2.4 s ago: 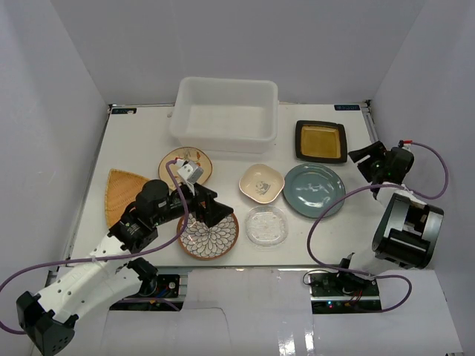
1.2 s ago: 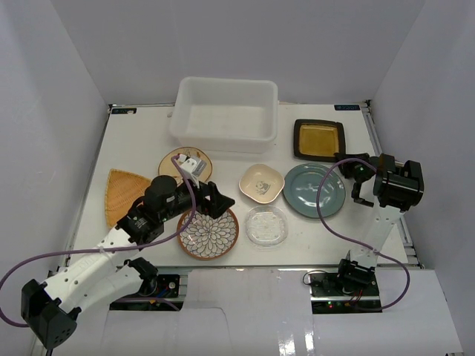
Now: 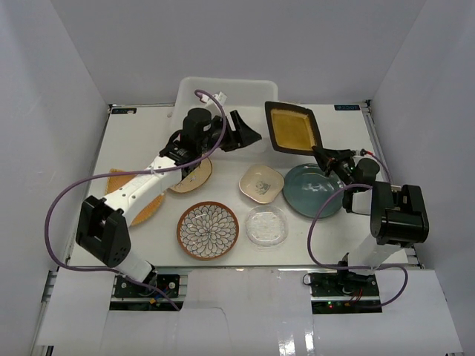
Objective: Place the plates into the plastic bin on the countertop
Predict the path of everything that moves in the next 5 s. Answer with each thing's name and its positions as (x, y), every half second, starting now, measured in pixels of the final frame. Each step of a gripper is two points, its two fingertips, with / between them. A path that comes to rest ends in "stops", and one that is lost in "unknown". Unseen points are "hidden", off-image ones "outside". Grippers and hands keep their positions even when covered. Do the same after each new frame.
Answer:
black and amber square plate: (293, 128) (270, 117) (245, 105) (224, 97) (225, 112) (227, 117) (225, 120) stops
teal round plate: (314, 191) (314, 191) (314, 191) (314, 191) (314, 191) (314, 191) (314, 190) (315, 185) (314, 177) (308, 164) (301, 158)
robot's left gripper: (248, 140)/(261, 137) (260, 133)/(264, 132) (248, 126)/(250, 124) (204, 95)/(206, 93) (210, 113)/(213, 110) (209, 113)/(220, 102) (198, 98)/(213, 89) (222, 115)/(239, 108) (244, 159)/(258, 157) (261, 166)/(271, 162) (273, 161)/(275, 160)
robot's right gripper: (313, 147)/(313, 148) (301, 143)/(301, 144) (297, 142)/(299, 149) (304, 157)/(312, 163) (316, 176)/(329, 185) (336, 188)/(352, 204) (334, 198)/(344, 212) (331, 198)/(331, 200) (338, 190)/(338, 190) (339, 165)/(339, 165) (331, 163)/(331, 163)

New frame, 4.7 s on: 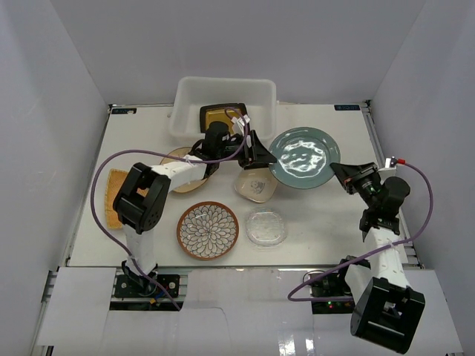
teal round plate: (304, 158) (298, 158) (285, 148) (255, 113) (227, 101) (226, 114) stops
brown-rimmed petal pattern plate: (208, 231) (208, 231) (208, 231) (208, 231) (208, 231) (208, 231) (208, 231) (207, 230) (219, 196) (233, 141) (230, 106)
robot's left gripper: (268, 165)/(276, 160) (274, 159)/(276, 157) (273, 157)/(274, 157) (227, 83)/(227, 82) (214, 113)/(214, 112) (207, 118)/(219, 106) (198, 103)/(213, 93) (198, 118)/(214, 109) (178, 147)/(196, 142) (184, 174)/(204, 171) (185, 198)/(203, 188)
robot's right gripper: (332, 163)/(332, 163) (326, 163)/(326, 163) (320, 162)/(321, 169) (313, 164)/(321, 173) (275, 184)/(285, 187) (238, 199)/(251, 198) (222, 213)/(234, 211) (223, 217)/(230, 216) (239, 207)/(240, 207) (258, 125)/(258, 125) (250, 106)/(251, 106)

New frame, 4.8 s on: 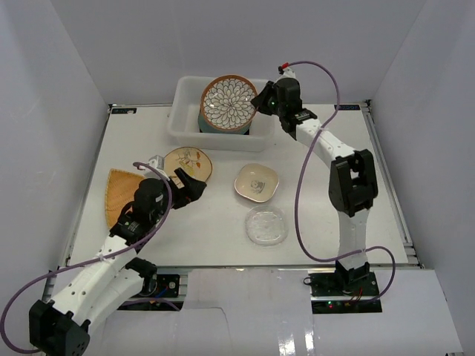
brown-rimmed petal pattern plate: (229, 102) (230, 116) (227, 117) stops
beige bird pattern plate: (185, 170) (185, 170) (185, 170) (185, 170) (189, 171) (194, 171) (202, 160) (212, 145) (216, 97) (223, 114) (225, 115)
small cream square dish: (256, 183) (256, 183) (256, 183) (256, 183) (256, 183) (256, 183) (262, 184) (270, 186) stops
robot's left gripper: (186, 190)/(204, 183) (185, 186)/(205, 176) (159, 166)/(178, 155) (147, 161)/(160, 152) (161, 168)/(171, 161) (173, 174)/(174, 173) (188, 179)/(189, 179) (189, 173)/(189, 172) (192, 104)/(193, 103) (204, 118)/(205, 117) (203, 118)/(214, 106)
robot's right gripper: (252, 101)/(252, 101) (248, 111)/(252, 112) (241, 107)/(256, 110) (248, 136)/(259, 135) (251, 151)/(262, 148) (254, 153)/(266, 150) (263, 152)/(275, 150) (273, 152)/(285, 150) (280, 165)/(284, 165) (272, 172)/(275, 171) (239, 191)/(251, 186)

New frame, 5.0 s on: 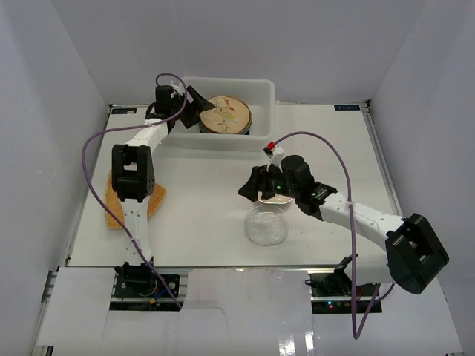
fan-shaped woven plate: (132, 199) (132, 199) (132, 199) (136, 197) (144, 194) (187, 134) (214, 108) (222, 110) stops
small cream square dish: (273, 186) (273, 186) (273, 186) (273, 186) (273, 186) (273, 186) (273, 186) (273, 186) (273, 186) (275, 184) (283, 159)
robot's left gripper: (203, 118)/(214, 106) (186, 110)/(202, 100) (178, 128)/(196, 124) (204, 167)/(219, 178) (198, 169)/(214, 185) (197, 171)/(212, 190) (196, 170)/(213, 185) (195, 169)/(213, 183) (210, 181)/(228, 190) (227, 218)/(243, 221) (240, 228)/(255, 231)
robot's right gripper: (239, 191)/(251, 186) (213, 196)/(227, 194) (179, 197)/(193, 197) (151, 196)/(161, 196) (165, 193)/(166, 193) (211, 123)/(211, 123) (236, 109)/(238, 110) (240, 109)/(250, 113) (289, 162)/(303, 166) (289, 189)/(295, 191) (304, 167)/(304, 167)

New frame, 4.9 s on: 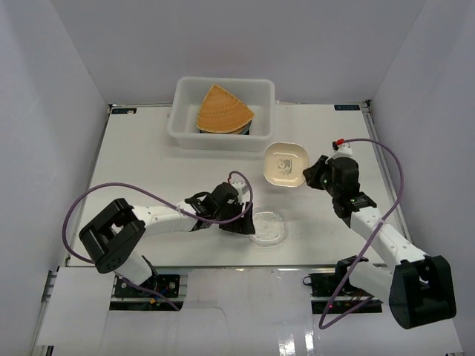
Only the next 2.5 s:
small cream square dish: (286, 165) (261, 109) (223, 113) stops
clear glass plate: (266, 227) (263, 231) (229, 192) (224, 128) (222, 109) (221, 110)
robot's left gripper: (239, 228)/(255, 232) (249, 226)/(249, 226) (210, 191)/(210, 191) (200, 127)/(200, 127) (205, 107)/(205, 107) (198, 101)/(217, 93)
robot's right gripper: (304, 171)/(304, 171) (285, 115)/(285, 115) (241, 116)/(242, 116) (257, 110)/(258, 110) (274, 152)/(274, 152) (276, 153)/(277, 153)

